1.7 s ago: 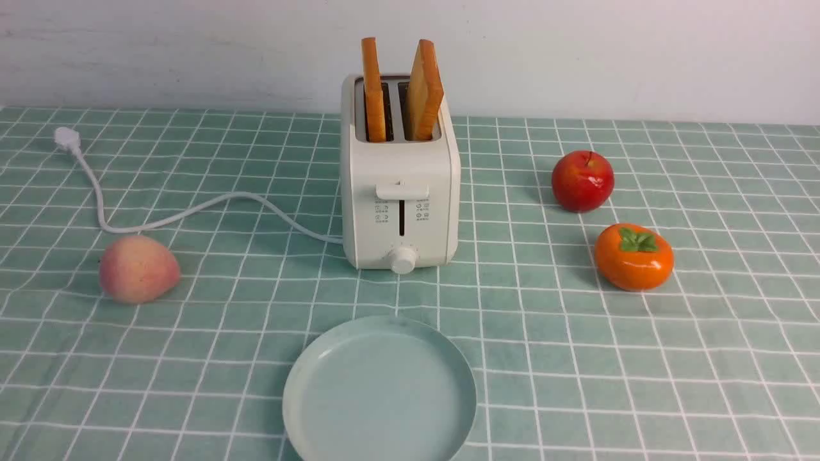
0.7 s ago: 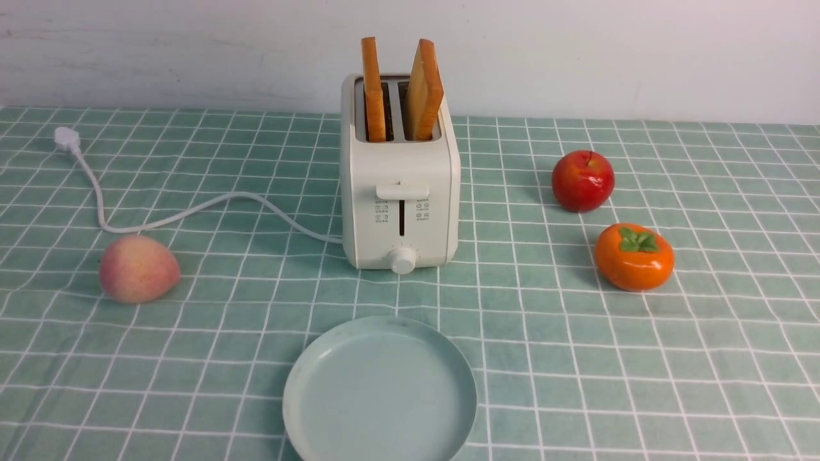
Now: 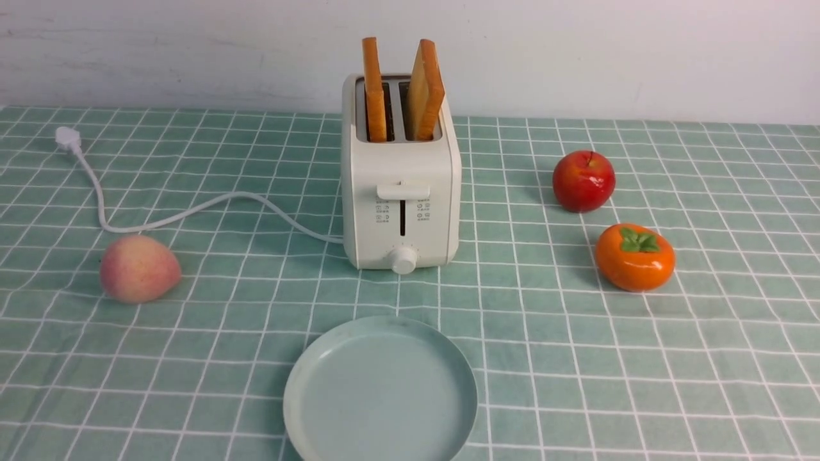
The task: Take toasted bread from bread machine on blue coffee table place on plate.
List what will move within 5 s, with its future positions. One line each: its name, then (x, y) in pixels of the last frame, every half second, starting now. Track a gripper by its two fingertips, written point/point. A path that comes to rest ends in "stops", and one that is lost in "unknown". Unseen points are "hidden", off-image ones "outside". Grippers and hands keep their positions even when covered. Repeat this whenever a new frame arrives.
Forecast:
toast slice: (374, 97) (374, 97) (374, 97) (374, 97) (363, 100) (350, 103) (380, 302) (387, 369) (382, 386) stops
robot's left gripper: outside (140, 241)/(140, 241) (320, 109)/(320, 109) (362, 69)/(399, 67) (375, 86)/(382, 85) outside (357, 288)/(367, 287) (353, 347)/(363, 344) (280, 356)/(314, 355) (184, 256)/(184, 256) (108, 367)/(108, 367)
robot's right gripper: outside outside outside outside outside outside outside outside outside (725, 60)/(732, 62) (476, 46)/(508, 43)

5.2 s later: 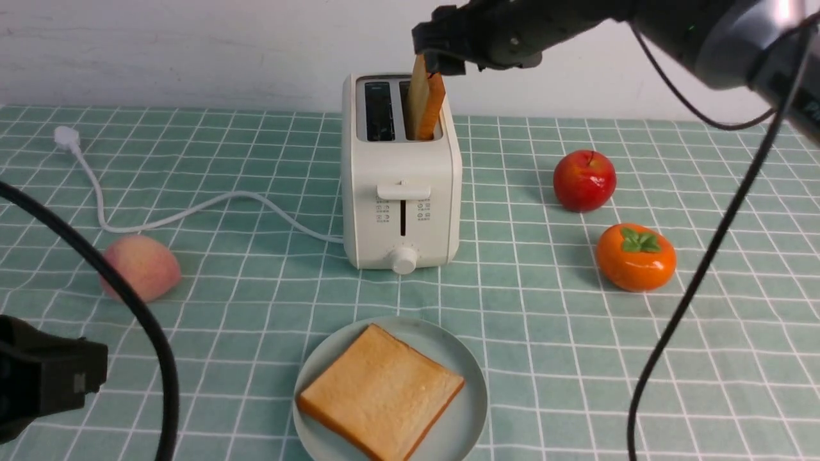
toast slice: (424, 96) (424, 95) (454, 5) (469, 168) (368, 362) (381, 389) (387, 400) stops
robot's left gripper: (96, 365)/(96, 365) (91, 372)/(91, 372) (85, 377)/(85, 377) (80, 357)/(80, 357) (77, 362)/(77, 362) (75, 366)/(75, 366) (75, 366)/(75, 366) (84, 331)/(84, 331) (102, 357)/(102, 357) (3, 393)/(3, 393) (3, 404)/(3, 404)
robot's right gripper: (429, 61)/(476, 55) (415, 92)/(450, 86) outside (490, 119)/(499, 117) (392, 307)/(398, 307) (426, 321)/(457, 315) (653, 98)/(692, 89) outside outside stops

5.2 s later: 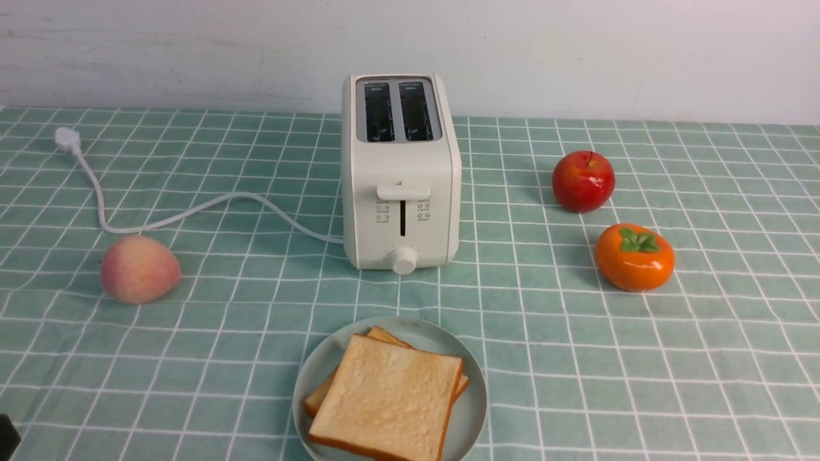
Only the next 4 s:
robot's left gripper: (0, 434)/(0, 434) outside outside stops

